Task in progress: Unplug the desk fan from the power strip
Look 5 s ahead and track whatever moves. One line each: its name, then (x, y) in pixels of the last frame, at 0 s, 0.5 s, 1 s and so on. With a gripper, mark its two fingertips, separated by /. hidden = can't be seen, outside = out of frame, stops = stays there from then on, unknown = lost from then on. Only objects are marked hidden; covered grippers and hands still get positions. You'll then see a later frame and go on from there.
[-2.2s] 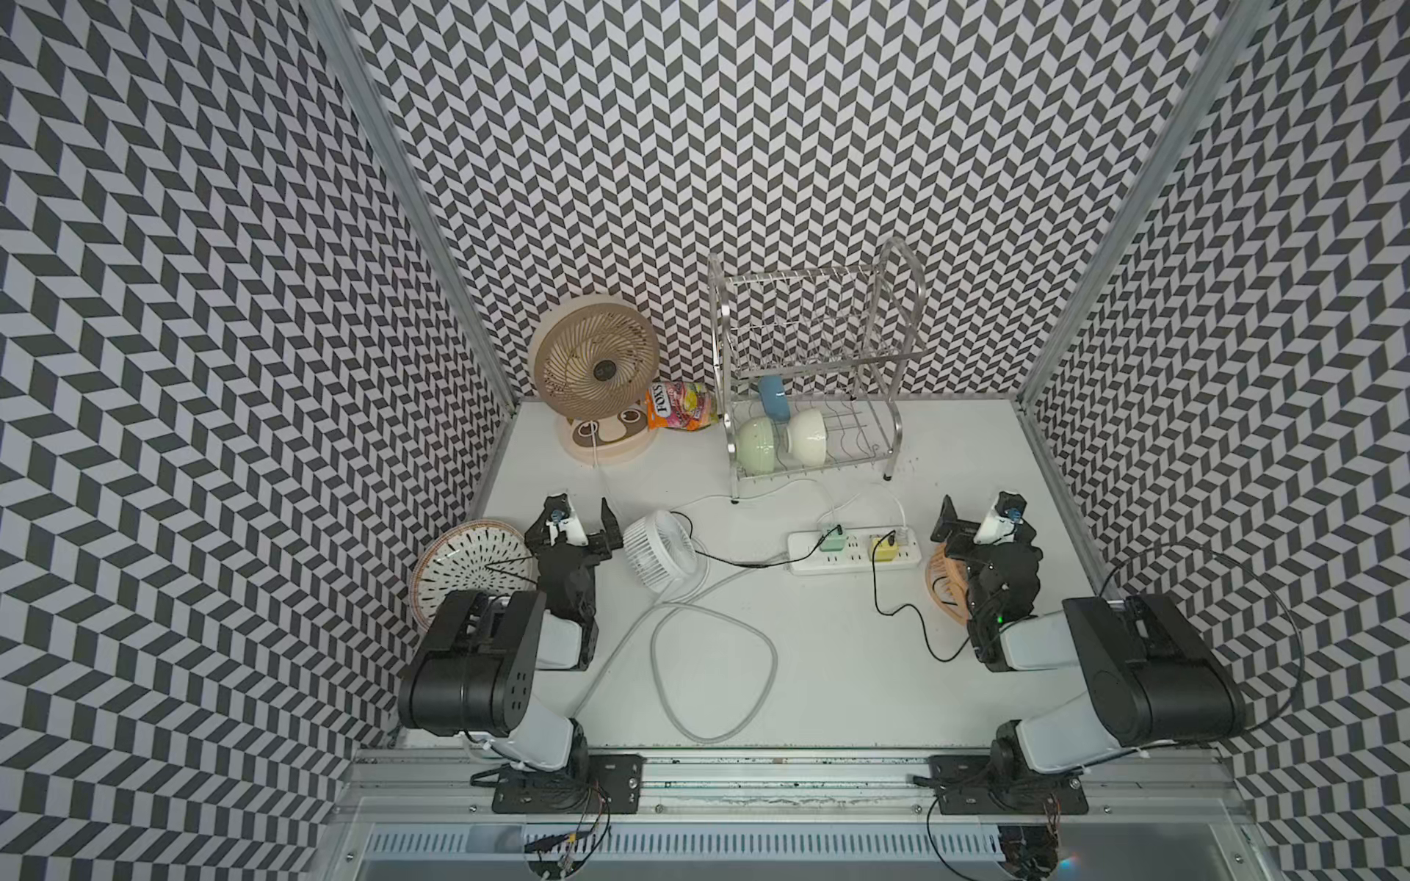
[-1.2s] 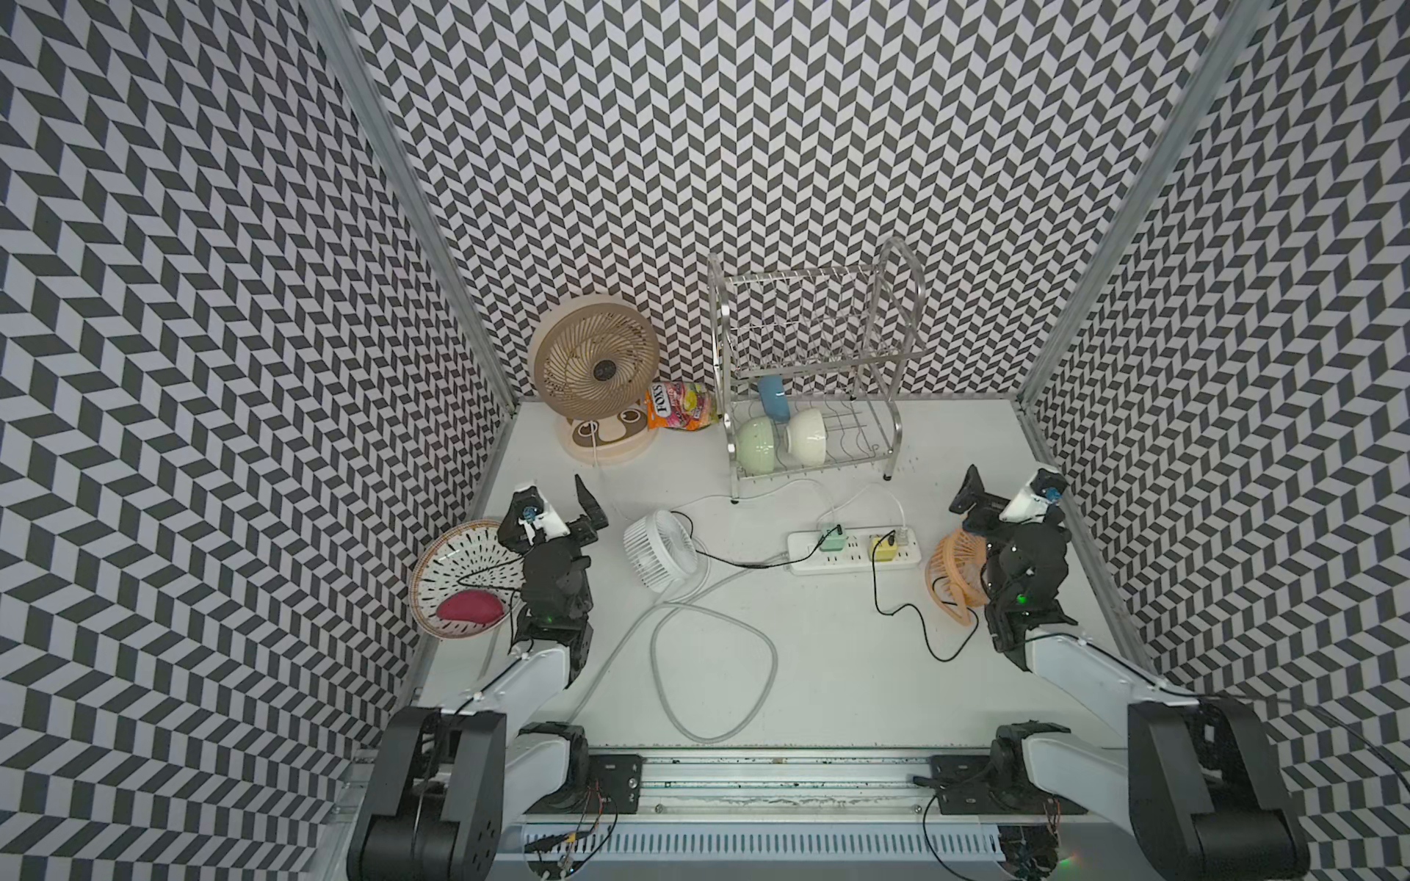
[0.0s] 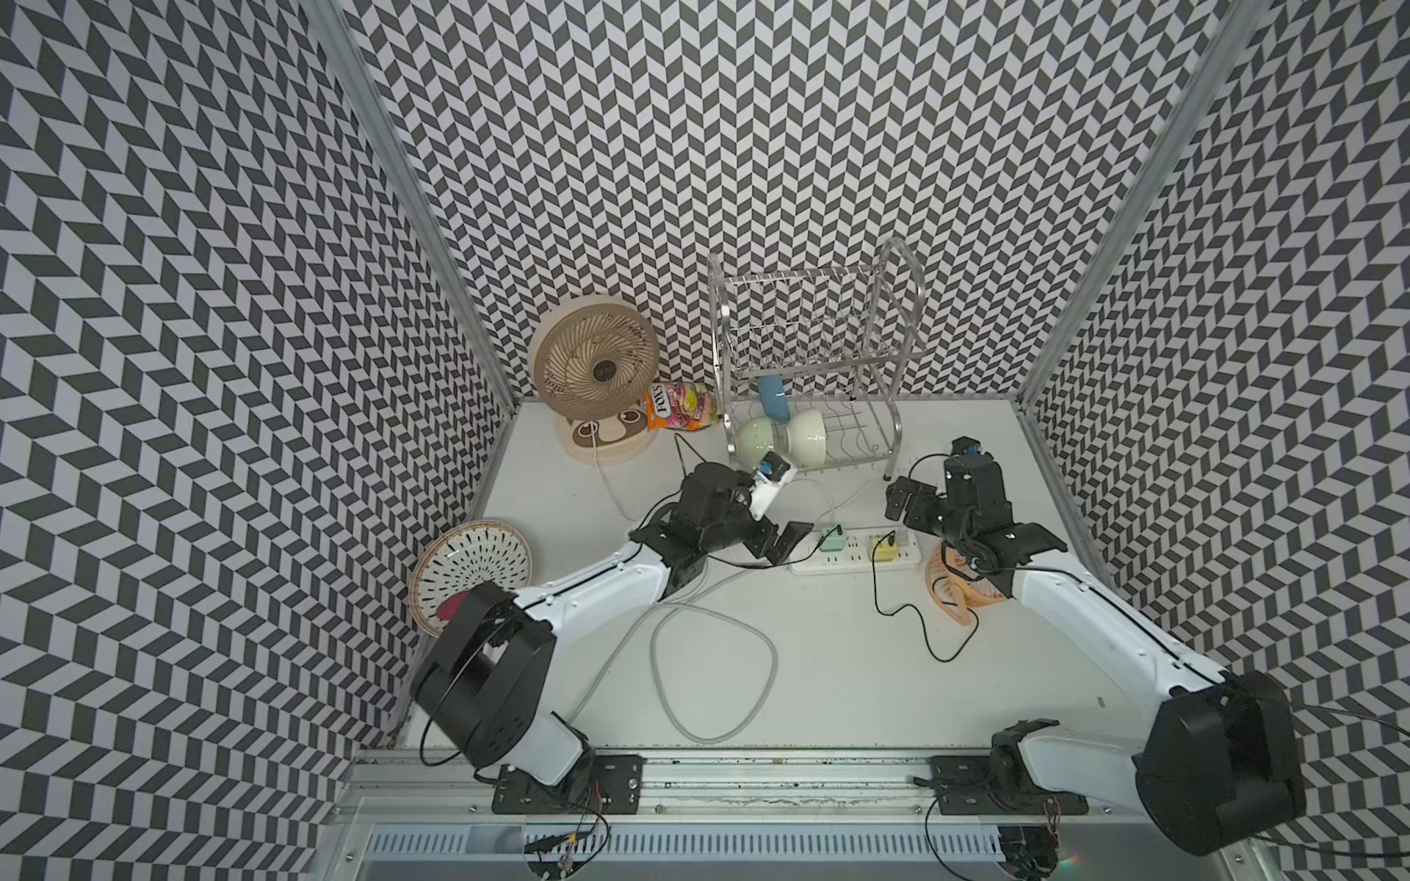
green plug adapter: (833, 540) (833, 540) (833, 540) (833, 540) (833, 540) (834, 542) (838, 553) (843, 566) (846, 575) (846, 575) (820, 553)
yellow plug adapter: (884, 548) (884, 548) (884, 548) (884, 548) (884, 548) (884, 548) (887, 545) (886, 546) (884, 548) (884, 548) (850, 529)
robot's left gripper: (772, 485)/(810, 524) (788, 509)/(810, 542) (752, 556)/(774, 583) (751, 578)/(782, 598) (738, 567)/(765, 584) (732, 570)/(753, 585) (753, 600)/(756, 602) (782, 659)/(794, 668) (777, 579)/(795, 589) (773, 534)/(795, 539) (764, 534)/(782, 536)
robot's right gripper: (889, 490)/(941, 504) (923, 474)/(979, 493) (923, 472)/(979, 490) (913, 472)/(968, 489) (918, 470)/(973, 487) (918, 470)/(974, 487) (916, 475)/(971, 491) (875, 511)/(924, 521) (864, 588)/(894, 596) (866, 592)/(889, 603) (830, 545)/(852, 548)

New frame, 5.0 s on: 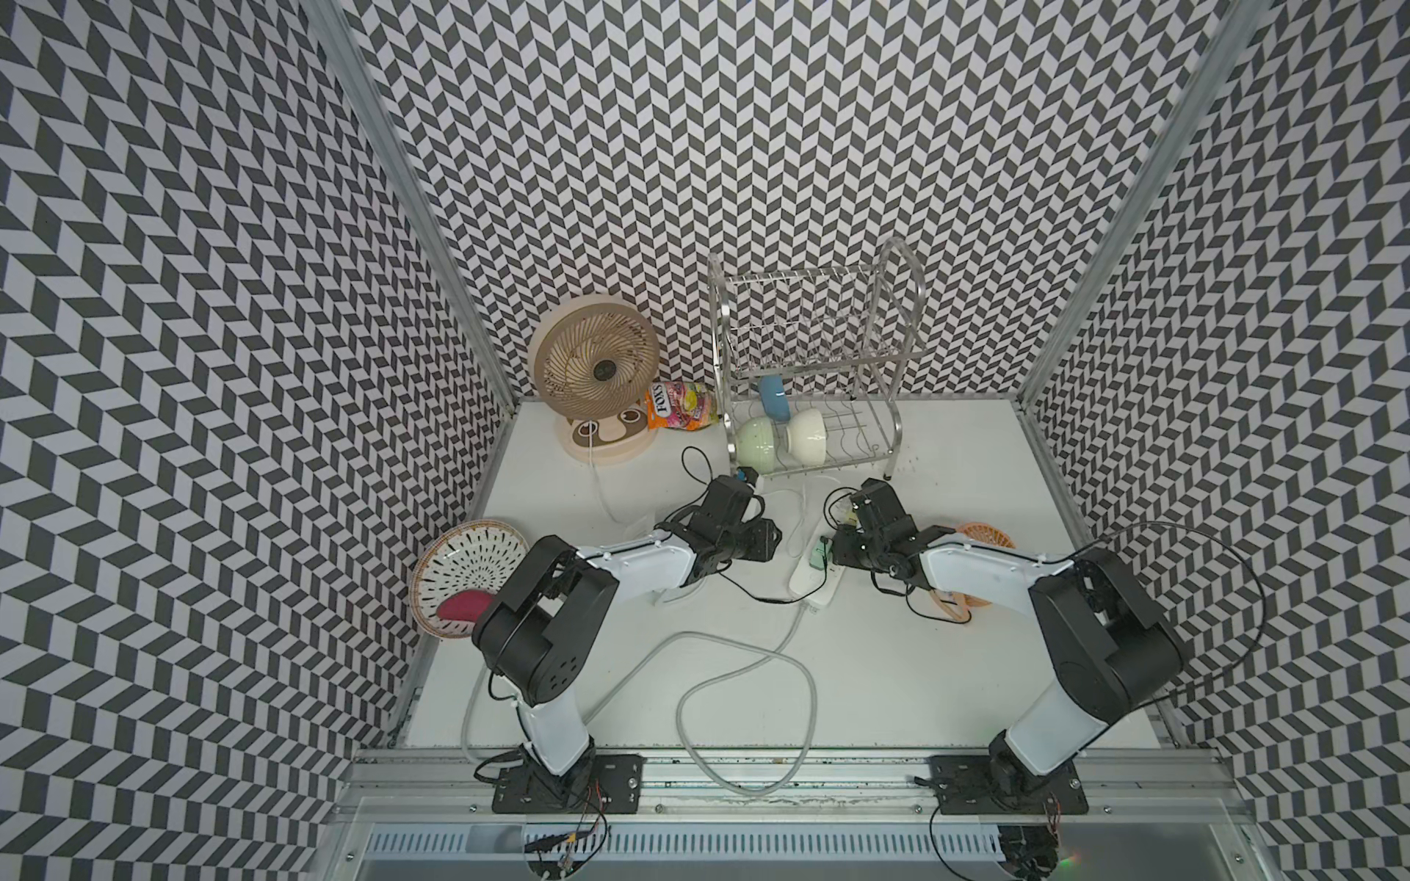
white power strip: (828, 555) (826, 550) (833, 555) (826, 555) (826, 555) (826, 555) (825, 554) (823, 553) (820, 551) (793, 555) (793, 555)
yellow plug adapter: (850, 529) hidden (848, 522) hidden hidden hidden hidden hidden hidden (791, 524) (791, 524)
robot's left gripper: (764, 534)/(782, 536) (785, 567)/(800, 570) (817, 590)/(829, 594) (791, 550)/(803, 551) (776, 544)/(785, 543) (762, 538)/(772, 537) stops
robot's right gripper: (830, 545)/(852, 548) (832, 512)/(864, 515) (816, 540)/(851, 543) (807, 543)/(837, 544) (811, 545)/(843, 546) (796, 524)/(829, 525) (807, 543)/(838, 543) (812, 552)/(836, 553) (814, 554)/(829, 553) (785, 562)/(798, 557) (784, 562)/(798, 557)

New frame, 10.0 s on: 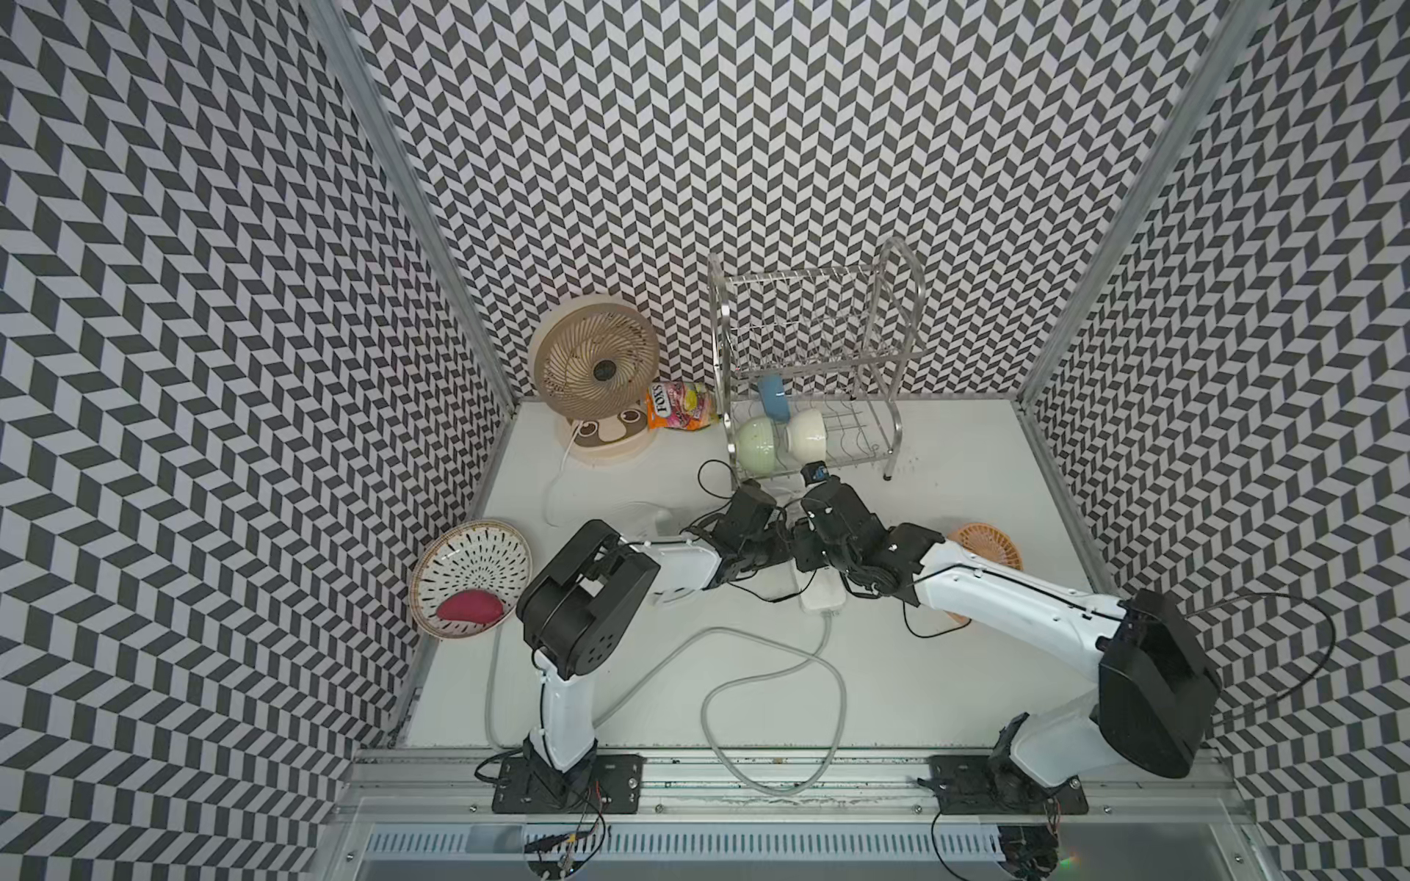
green plug adapter: hidden hidden (774, 556) (714, 572) (691, 576) stops
small white fan: (656, 546) (662, 553) (664, 557) (657, 556) (644, 551) (634, 542) (625, 535) stops
robot's left gripper: (781, 548)/(792, 544) (779, 543)/(795, 539) (749, 469)/(769, 464) (681, 488)/(701, 481) (646, 496)/(666, 486) (651, 500)/(669, 490) (740, 541)/(759, 534) (749, 537)/(772, 528) (753, 537)/(777, 526) stops
robot's right gripper: (791, 533)/(805, 530) (802, 540)/(816, 537) (767, 547)/(779, 544) (719, 575)/(731, 572) (670, 572)/(681, 569) (703, 546)/(733, 531) (802, 505)/(842, 499) (795, 512)/(827, 508) stops

